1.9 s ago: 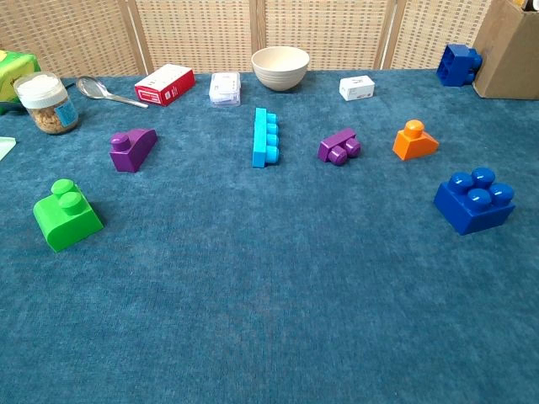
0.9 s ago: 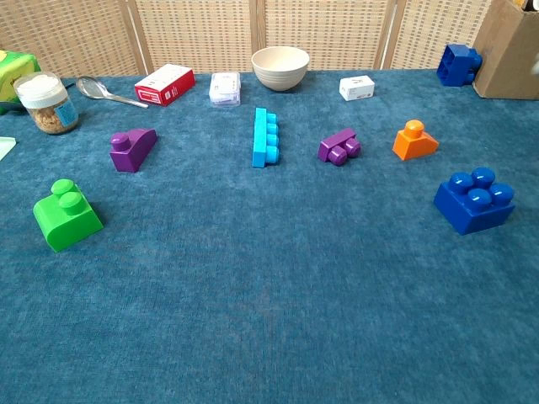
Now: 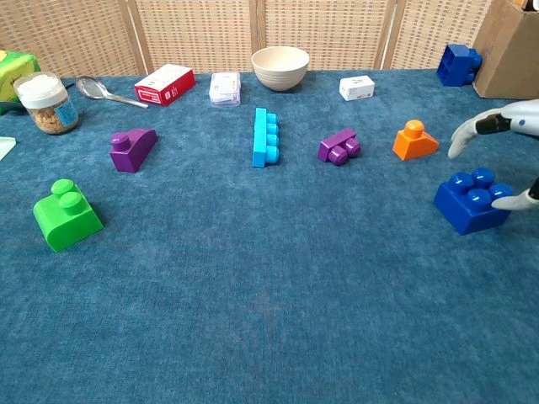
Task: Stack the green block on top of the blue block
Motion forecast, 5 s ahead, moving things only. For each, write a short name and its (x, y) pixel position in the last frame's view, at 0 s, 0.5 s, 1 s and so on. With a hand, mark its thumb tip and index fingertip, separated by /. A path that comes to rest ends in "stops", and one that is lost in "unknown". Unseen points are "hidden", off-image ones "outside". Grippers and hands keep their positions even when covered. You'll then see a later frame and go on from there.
blue four-stud block: (474, 202) (474, 202) (474, 202) (474, 202) (474, 205) (425, 196) (356, 194) (286, 199) (248, 207) (224, 216) (221, 221)
right robot hand: (493, 204)/(451, 157) (489, 207)/(454, 159) (490, 216)/(455, 168) (491, 221)/(456, 176) (488, 228)/(457, 180) (444, 218)/(404, 172) (379, 215)/(333, 167) (309, 219)/(268, 169) (270, 226)/(233, 179) (246, 232)/(209, 186) (255, 218)/(212, 171)

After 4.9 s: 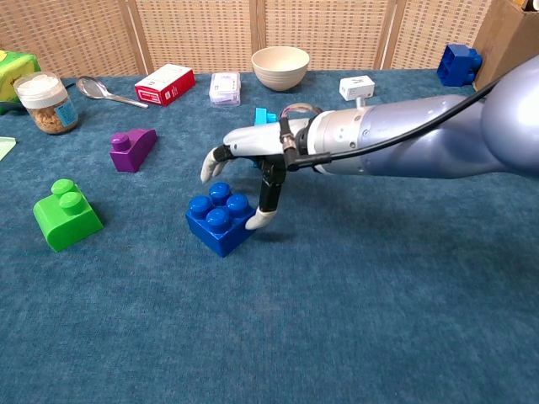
green rounded block: (67, 216) (67, 216) (67, 216) (67, 216) (67, 216) (67, 216) (67, 216) (67, 216) (61, 218) (57, 203) (68, 171)
left robot hand: outside outside outside outside (0, 209)/(52, 136) (1, 231)/(82, 160) (9, 240)/(91, 176) (20, 241)/(93, 188) (28, 238)/(86, 196) (29, 221)/(79, 182) (38, 191)/(91, 149)
right robot hand: (247, 226)/(204, 181) (290, 184)/(245, 131) (408, 134)/(363, 72) (504, 92)/(461, 22) (513, 83)/(472, 13) (522, 81)/(483, 12) (523, 81)/(486, 12) (528, 80)/(494, 10) outside outside outside

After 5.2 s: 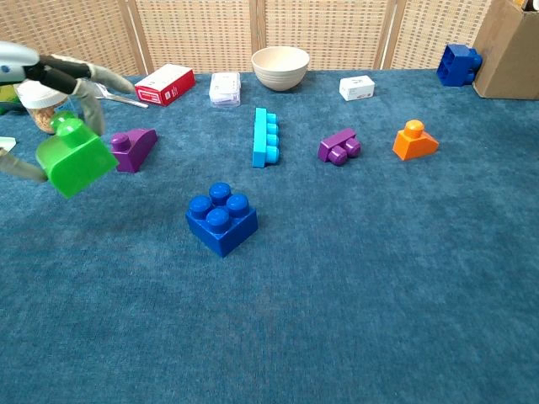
green rounded block: (76, 156) (123, 154) (158, 167) (176, 179) (190, 183) (198, 185) (203, 185) (204, 186) (209, 184) (216, 187) (212, 191)
left robot hand: (45, 177)/(99, 134) (93, 173)/(146, 134) (129, 185)/(181, 147) (149, 197)/(199, 158) (164, 202)/(212, 162) (173, 204)/(220, 165) (179, 205)/(226, 164) (181, 205)/(228, 164) (187, 203)/(231, 163) (193, 206)/(237, 165) (190, 210)/(234, 169)

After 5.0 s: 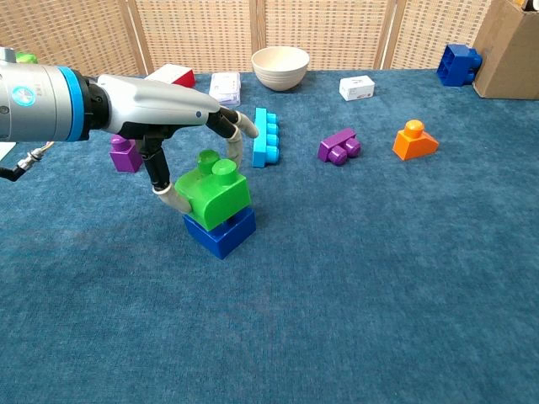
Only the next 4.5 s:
green rounded block: (212, 191) (216, 194) (216, 198) stops
left robot hand: (190, 210)/(234, 169) (193, 212)/(239, 171) (195, 217)/(241, 176) (195, 221)/(240, 178) (194, 221)/(240, 178) (188, 188)/(258, 111) (138, 117)/(201, 46) (45, 21)/(105, 0) outside outside

